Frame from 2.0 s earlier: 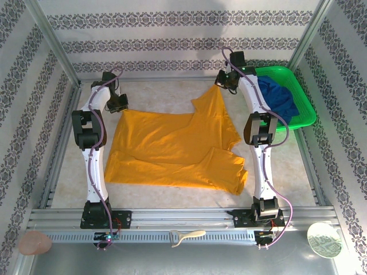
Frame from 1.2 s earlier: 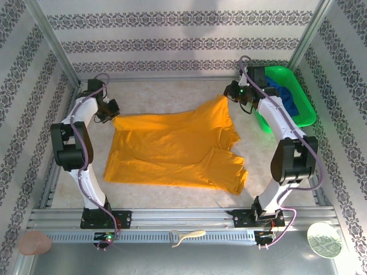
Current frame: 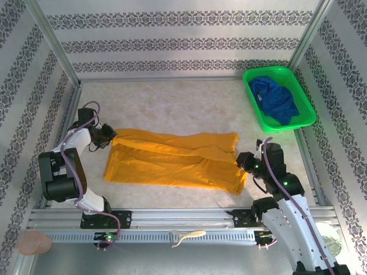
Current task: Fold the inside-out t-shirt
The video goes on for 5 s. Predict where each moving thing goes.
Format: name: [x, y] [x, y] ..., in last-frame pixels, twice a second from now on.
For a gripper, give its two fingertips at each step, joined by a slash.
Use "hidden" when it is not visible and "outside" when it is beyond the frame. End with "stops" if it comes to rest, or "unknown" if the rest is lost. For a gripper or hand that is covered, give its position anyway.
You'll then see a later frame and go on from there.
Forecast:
orange t-shirt: [177, 160] [177, 160] [177, 161] [177, 161] [176, 160] [176, 160] [176, 160] [176, 160] [177, 161] [181, 156] [182, 147]
robot's left gripper: [114, 138]/[115, 136] [105, 131]/[114, 119] [125, 139]/[136, 129] [126, 142]/[137, 131] [126, 141]/[137, 131] [125, 131]/[137, 120] [126, 132]/[138, 120] [128, 131]/[141, 119] [128, 127]/[141, 115] [129, 146]/[141, 134] [129, 136]/[141, 123]
robot's right gripper: [238, 157]/[238, 157] [232, 151]/[239, 155] [208, 146]/[219, 147] [211, 148]/[211, 148] [196, 175]/[203, 174] [207, 157]/[212, 158] [216, 180]/[217, 181] [205, 165]/[207, 165] [215, 157]/[220, 160] [219, 151]/[224, 155] [221, 136]/[226, 141]

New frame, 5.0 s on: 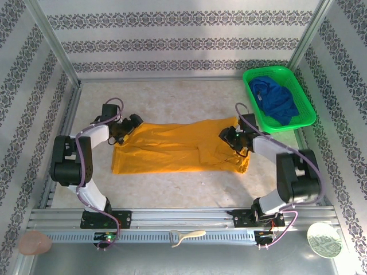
orange t-shirt: [182, 147] [182, 147] [182, 147] [182, 147] [182, 147] [182, 147] [181, 147] [185, 146] [189, 145] [177, 147] [165, 148]
robot's left gripper: [129, 136]/[141, 124] [128, 132]/[140, 120] [128, 133]/[141, 121] [127, 134]/[141, 123] [128, 134]/[141, 123] [128, 135]/[141, 123] [129, 136]/[142, 125] [128, 144]/[142, 134] [130, 136]/[144, 126] [129, 141]/[144, 132] [131, 139]/[146, 130]
robot's right gripper: [221, 136]/[226, 141] [227, 157]/[231, 162] [237, 132]/[250, 144] [242, 139]/[256, 152] [241, 143]/[253, 156] [227, 140]/[240, 151] [232, 146]/[235, 149] [240, 140]/[240, 140] [242, 136]/[242, 137] [217, 128]/[217, 128] [176, 131]/[176, 131]

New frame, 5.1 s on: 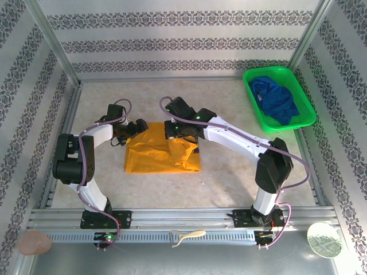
robot's left gripper: [132, 139]/[146, 130] [132, 136]/[146, 126] [122, 123]/[135, 111] [126, 140]/[139, 128] [125, 140]/[138, 128] [125, 142]/[138, 130] [123, 142]/[137, 131] [122, 141]/[135, 129] [121, 140]/[134, 128] [126, 139]/[139, 127] [144, 161]/[158, 150]
robot's right gripper: [169, 131]/[170, 131] [147, 136]/[158, 135] [151, 129]/[163, 128] [169, 139]/[181, 140] [167, 136]/[167, 136] [136, 115]/[144, 116] [167, 143]/[178, 145] [163, 154]/[169, 155] [138, 164]/[145, 162] [165, 134]/[174, 134] [184, 130]/[193, 133]

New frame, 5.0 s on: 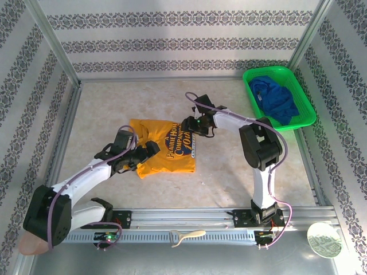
orange t-shirt: [159, 147] [178, 146] [181, 154] [181, 154] [183, 156] stops
robot's left gripper: [144, 161]/[158, 150] [149, 149]/[164, 139] [158, 118]/[174, 112] [145, 149]/[159, 138] [151, 147]/[164, 136] [146, 131]/[162, 124] [148, 147]/[161, 142] [154, 149]/[160, 147] [161, 135]/[161, 135] [149, 145]/[160, 141] [157, 143]/[157, 143]
robot's right gripper: [184, 130]/[193, 133] [209, 147]/[209, 147] [208, 161]/[217, 167] [201, 124]/[210, 127] [208, 155]/[212, 157] [209, 132]/[218, 136] [202, 134]/[209, 136] [204, 135]/[204, 135] [204, 131]/[204, 131] stops

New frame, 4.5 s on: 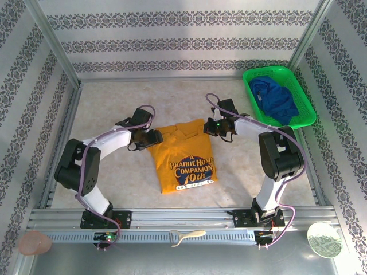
robot's left gripper: [149, 145]/[160, 141] [157, 143]/[157, 143] [163, 141]/[163, 141] [156, 139]/[156, 139] [146, 133]/[154, 127] [160, 128]/[170, 121] [160, 134]/[170, 127] [167, 144]/[178, 138] [158, 143]/[172, 137] [146, 131]/[162, 125] [150, 136]/[166, 131]
robot's right gripper: [205, 131]/[205, 131] [205, 131]/[205, 131] [206, 131]/[206, 131] [206, 130]/[206, 130] [206, 124]/[212, 127] [200, 143]/[205, 146] [203, 157]/[208, 161] [197, 160]/[203, 163] [204, 150]/[212, 154] [205, 120]/[219, 125] [201, 127]/[215, 130]

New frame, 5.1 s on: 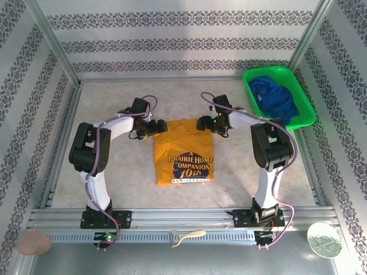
orange t-shirt: [183, 151] [183, 151] [184, 151] [184, 151] [185, 151] [186, 141] [186, 125] [186, 108] [187, 131] [188, 127] [189, 125]
robot's left gripper: [150, 136]/[165, 131] [160, 134]/[169, 132] [161, 134]/[168, 132] [163, 133]/[163, 133] [165, 132]/[165, 132] [165, 123]/[165, 123] [165, 85]/[165, 85] [165, 102]/[165, 102] [166, 131]/[166, 131] [168, 116]/[168, 116] [162, 117]/[171, 115]
robot's right gripper: [200, 128]/[212, 131] [198, 129]/[205, 130] [199, 129]/[203, 130] [198, 126]/[204, 130] [202, 128]/[202, 128] [206, 117]/[206, 117] [207, 83]/[207, 83] [207, 100]/[207, 100] [211, 134]/[211, 134] [211, 117]/[211, 117] [212, 112]/[218, 117]

